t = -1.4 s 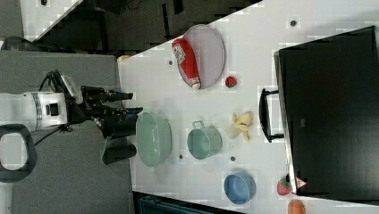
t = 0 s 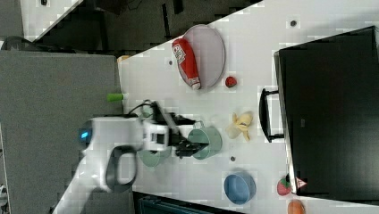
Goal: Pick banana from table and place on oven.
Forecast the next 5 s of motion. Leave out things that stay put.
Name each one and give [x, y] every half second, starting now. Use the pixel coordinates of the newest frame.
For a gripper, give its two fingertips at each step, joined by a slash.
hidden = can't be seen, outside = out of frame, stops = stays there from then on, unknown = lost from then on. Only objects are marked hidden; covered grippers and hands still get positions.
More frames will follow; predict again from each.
peeled yellow toy banana: [240, 125] [240, 125] [240, 125] [240, 123] [240, 122] [192, 116] [187, 112] [225, 114] [283, 127] [304, 123] [301, 118]
black two-finger robot gripper: [196, 122]/[209, 144] [212, 116]/[226, 137] [225, 113]/[239, 131] [231, 116]/[242, 130] [236, 120]/[245, 128] [187, 115]/[196, 125] [180, 111]/[191, 123] [216, 114]/[228, 126] [271, 127]/[283, 140] [292, 122]/[308, 139] [242, 114]/[259, 133]

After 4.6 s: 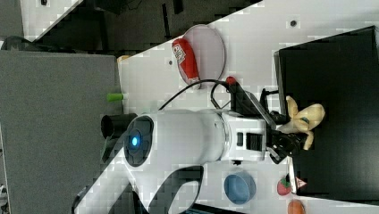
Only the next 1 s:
black two-finger robot gripper: [290, 119]/[307, 137] [235, 113]/[253, 132] [180, 107]/[198, 128]

